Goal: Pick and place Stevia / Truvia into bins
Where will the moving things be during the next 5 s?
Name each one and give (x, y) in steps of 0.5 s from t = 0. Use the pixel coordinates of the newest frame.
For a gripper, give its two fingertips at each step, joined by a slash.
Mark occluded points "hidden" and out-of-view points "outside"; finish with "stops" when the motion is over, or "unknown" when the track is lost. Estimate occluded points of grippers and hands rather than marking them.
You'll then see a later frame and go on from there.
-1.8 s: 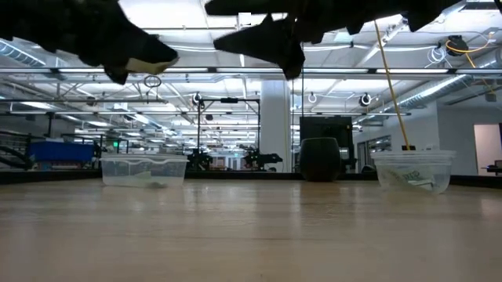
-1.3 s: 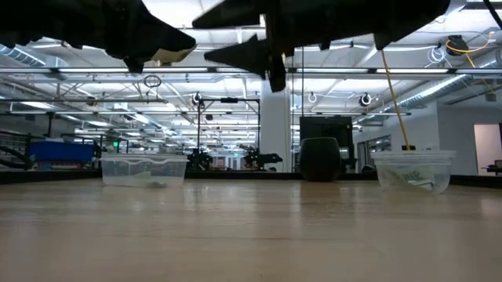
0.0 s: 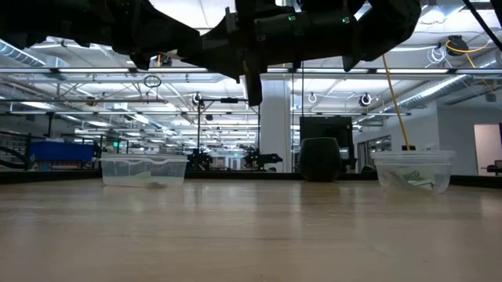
pale sweetener packet: (177, 52) (247, 64) (316, 76) (366, 97) (385, 132) (405, 167) (411, 175) stops
robot's left gripper: (198, 37)/(198, 35) (193, 35)/(192, 24) (176, 38)/(163, 5) (173, 37)/(157, 1) (172, 41)/(156, 6) (133, 66)/(94, 27) outside outside outside outside outside
robot's right gripper: (189, 52)/(190, 53) (195, 57)/(195, 57) (312, 52)/(312, 52) (377, 109)/(377, 109) (413, 133)/(415, 133) (382, 119)/(396, 123) (326, 39)/(335, 56) (319, 41)/(328, 54) (319, 44)/(326, 56) stops

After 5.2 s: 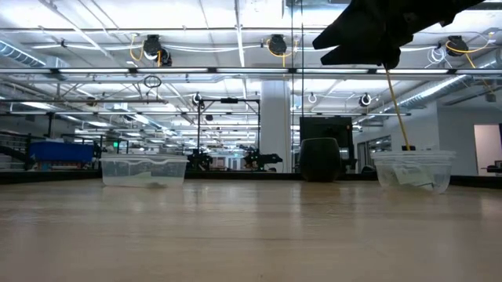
pale sweetener packet: hidden hidden hidden hidden (28, 199) (49, 194) (58, 190) (56, 189) (56, 189) (63, 179) (74, 164)
robot's left gripper: outside outside outside outside (19, 211)/outside (53, 209)/(45, 218) (95, 162)/(95, 164) (96, 134)/(95, 135) (69, 179)/(66, 185) (58, 196)/(55, 202) (62, 197)/(62, 197)

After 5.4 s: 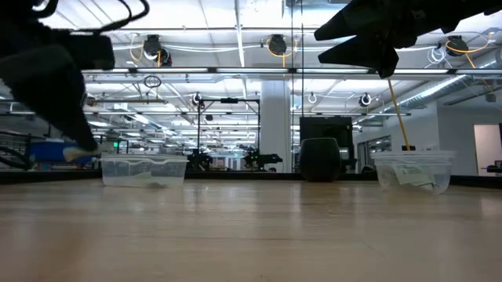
pale sweetener packet: (82, 153) (132, 128) (141, 180) stops
robot's left gripper: (97, 151)/(97, 151) (139, 125)/(140, 125) (150, 118)/(156, 114) (124, 14)/outside outside (73, 13)/outside (92, 37)/(78, 26) (93, 54)/(79, 45) stops
robot's right gripper: (317, 37)/(321, 57) (317, 36)/(321, 57) (317, 36)/(321, 56) (344, 3)/(337, 26) outside/(380, 21) (400, 19)/(381, 38) (413, 54)/(394, 68) (409, 75)/(392, 86) stops

